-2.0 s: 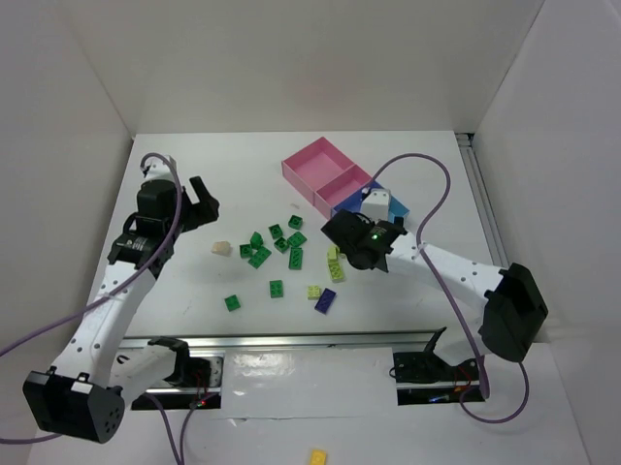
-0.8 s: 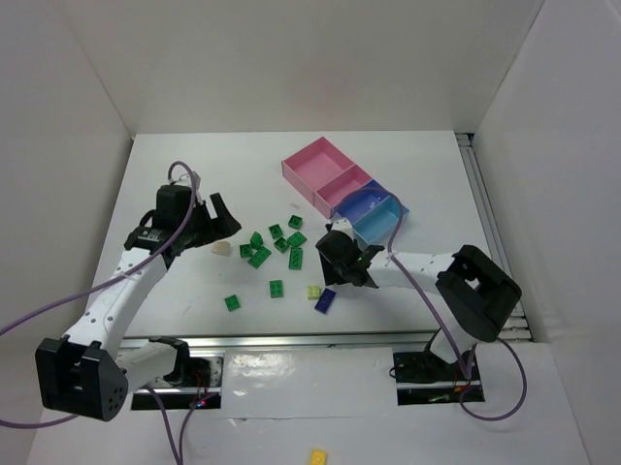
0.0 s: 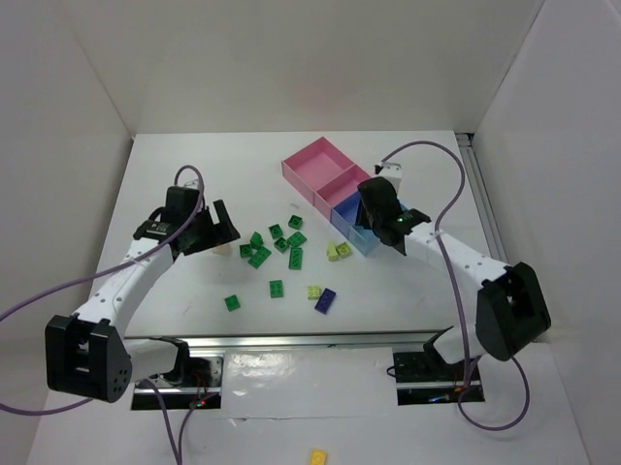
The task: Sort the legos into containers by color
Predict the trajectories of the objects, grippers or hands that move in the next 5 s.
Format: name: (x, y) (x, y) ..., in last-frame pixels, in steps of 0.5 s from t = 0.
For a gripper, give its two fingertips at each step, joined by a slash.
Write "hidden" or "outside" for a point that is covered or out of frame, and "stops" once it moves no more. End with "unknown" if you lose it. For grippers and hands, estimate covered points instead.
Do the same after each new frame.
small lime brick: (332, 253) (332, 253) hidden hidden hidden (375, 226) hidden hidden hidden hidden hidden
robot's right gripper: (361, 214)/(376, 216) (331, 224)/(350, 223) (320, 255)/(338, 251) (322, 255)/(332, 253) (333, 220)/(341, 219) (366, 207)/(385, 210) (327, 240)/(352, 237) (331, 256)/(358, 251) (330, 248)/(343, 245) (342, 223)/(352, 222) (362, 211)/(382, 213)

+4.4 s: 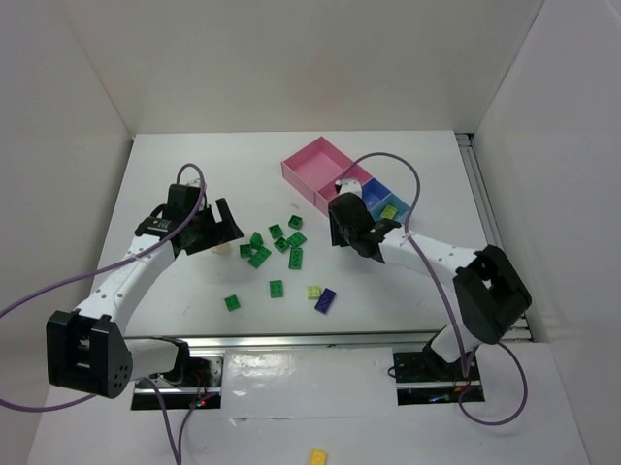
small lime brick: (313, 292) (313, 292) (313, 292) hidden hidden hidden hidden hidden (376, 220) stops
robot's right gripper: (335, 233)/(345, 232) (363, 211)/(383, 212) (315, 247)/(341, 239) (296, 297)/(318, 286) (299, 300)/(314, 293) (321, 250)/(334, 247) (365, 218)/(387, 221) (326, 245)/(355, 241) (317, 309)/(346, 306) (303, 302)/(328, 297) (310, 299)/(321, 295)

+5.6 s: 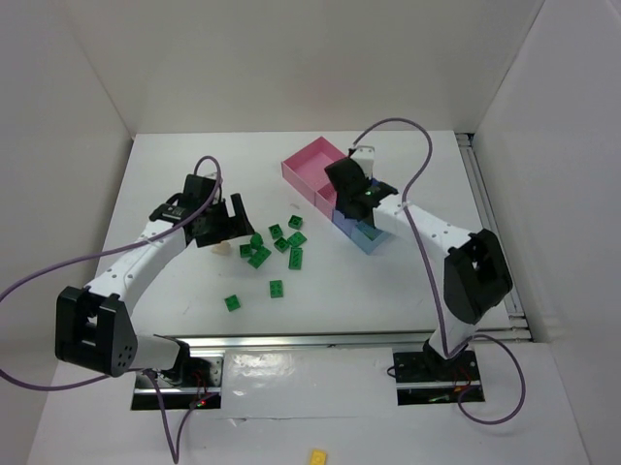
long green brick: (296, 258) (296, 258) (296, 258) hidden hidden hidden hidden hidden hidden (318, 167) (318, 168)
robot's left gripper: (221, 240)/(249, 232) (221, 242)/(250, 234) (215, 245)/(245, 236) (215, 247)/(244, 238) (215, 247)/(245, 238) (223, 225)/(253, 217) (230, 231)/(259, 224) (227, 236)/(256, 229) (220, 236)/(249, 227) (221, 236)/(249, 227) (221, 230)/(250, 221)
robot's right gripper: (346, 201)/(357, 202) (344, 195)/(368, 198) (287, 257)/(315, 250) (289, 260)/(299, 257) (306, 226)/(317, 225) (334, 174)/(344, 175) (309, 157)/(328, 159) (299, 195)/(319, 192) (284, 220)/(307, 217) (289, 223)/(300, 222) (291, 203)/(303, 202)

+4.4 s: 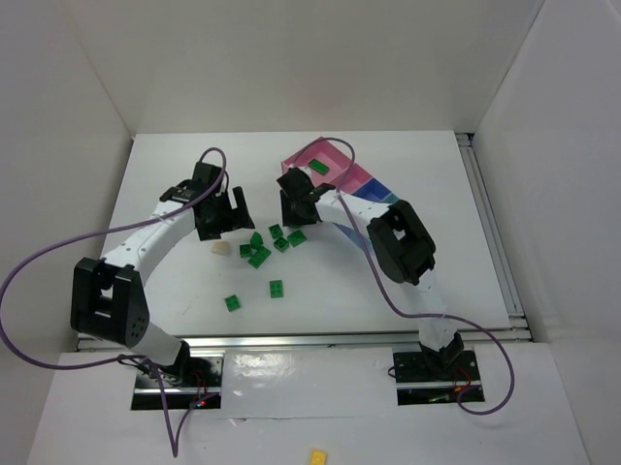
pink and blue compartment tray: (344, 194) (344, 194) (344, 194) (343, 198) (336, 203) stops
long green brick: (318, 167) (318, 167) (317, 168) hidden hidden (300, 187) stops
small green brick: (295, 222) hidden hidden hidden hidden (298, 175) stops
sloped green brick: (256, 240) (256, 240) (256, 240) (256, 240) (256, 240) (256, 240) (256, 241) (258, 232) (272, 197) (293, 195) (300, 204)
robot's left gripper: (221, 236)/(249, 227) (221, 231)/(249, 222) (223, 230)/(252, 220) (220, 231)/(249, 222) (217, 232)/(247, 224) (230, 238)/(256, 233) (247, 237)/(260, 235) (254, 232)/(254, 232) (271, 185)/(271, 185) (281, 179)/(304, 172) (222, 191)/(250, 182)
robot's right gripper: (288, 224)/(301, 222) (291, 207)/(303, 206) (309, 148)/(333, 151) (283, 177)/(307, 177) (270, 214)/(291, 208) (287, 175)/(316, 169) (331, 185)/(360, 184) (339, 185)/(368, 185) (341, 189)/(370, 189) (287, 270)/(315, 258) (265, 294)/(286, 283)

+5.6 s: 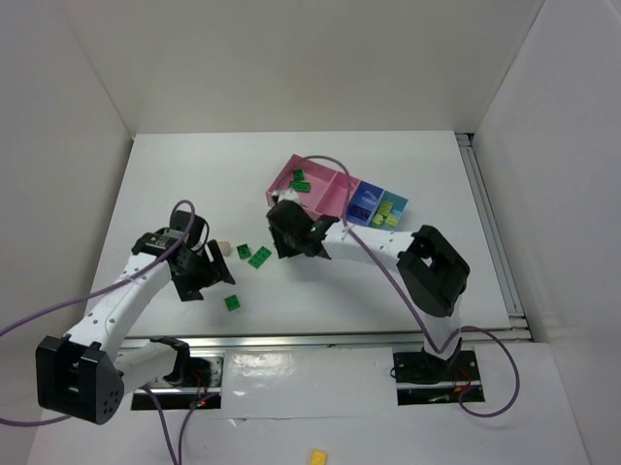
small green brick: (232, 303) (232, 303) (250, 258) (272, 205) (300, 188) (310, 203) (310, 203) (310, 203) (310, 203) hidden (310, 203)
robot's left gripper: (203, 296)/(230, 283) (218, 308)/(243, 296) (231, 302)/(240, 298) (261, 221)/(267, 219) (280, 187)/(304, 179) (230, 193)/(257, 185) (197, 217)/(223, 206) (196, 222)/(222, 210) (203, 240)/(229, 228) (224, 262)/(248, 251) (239, 248)/(245, 245)
robot's right gripper: (281, 249)/(292, 245) (289, 181)/(310, 180) (302, 178)/(329, 179) (322, 191)/(350, 192) (295, 236)/(322, 229) (261, 271)/(284, 258) (238, 270)/(262, 258) (250, 253)/(267, 247) (263, 248)/(273, 244) (290, 192)/(308, 191) (310, 199)/(335, 197)

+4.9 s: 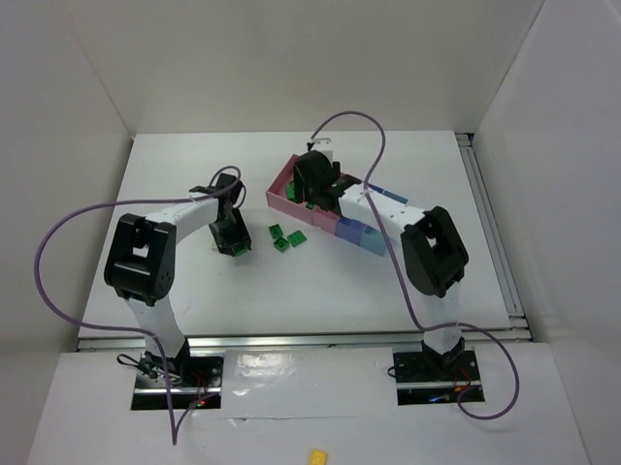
small green brick: (240, 249) (259, 210) (295, 179) (313, 191) (317, 195) (317, 195) (317, 195) (317, 195) hidden hidden (320, 192)
small green brick: (281, 245) (281, 245) (281, 245) hidden hidden hidden hidden hidden hidden hidden (305, 191)
robot's left gripper: (234, 254)/(246, 249) (257, 212)/(262, 210) (277, 178)/(301, 170) (256, 174)/(282, 165) (248, 179)/(275, 170) (247, 182)/(274, 173) (246, 185)/(275, 176) (244, 194)/(271, 183) (237, 197)/(264, 188) (236, 198)/(263, 190) (241, 218)/(269, 213)
robot's right gripper: (303, 193)/(326, 191) (326, 215)/(351, 214) (296, 243)/(322, 235) (269, 261)/(291, 251) (264, 253)/(288, 243) (270, 244)/(280, 240) (283, 235)/(293, 230) (297, 228)/(307, 222) (300, 204)/(311, 201) (303, 191)/(314, 189) (293, 164)/(321, 162)

